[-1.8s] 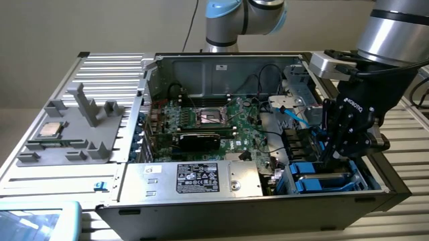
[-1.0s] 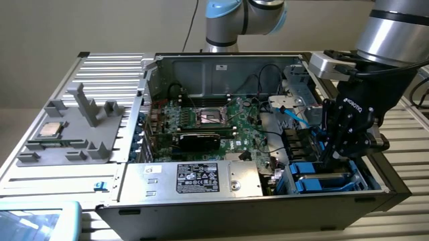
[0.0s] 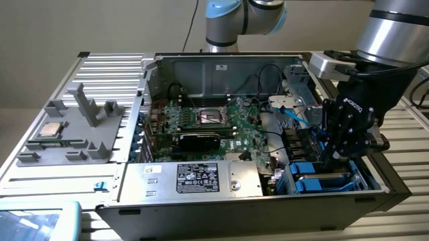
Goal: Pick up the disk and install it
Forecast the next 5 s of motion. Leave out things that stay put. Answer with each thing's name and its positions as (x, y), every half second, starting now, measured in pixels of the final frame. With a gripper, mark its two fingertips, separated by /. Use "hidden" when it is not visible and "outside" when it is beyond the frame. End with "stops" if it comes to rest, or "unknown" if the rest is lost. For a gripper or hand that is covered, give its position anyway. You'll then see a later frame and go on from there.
gripper: (328, 162)/(330, 164) (328, 162)/(330, 164) (328, 162)/(330, 165) (328, 162)/(330, 165) (328, 162)/(330, 165) (328, 162)/(330, 165) (328, 162)/(330, 164) (328, 158)/(332, 165) (335, 152)/(340, 158) (343, 144)/(349, 150) (348, 135)/(354, 141)

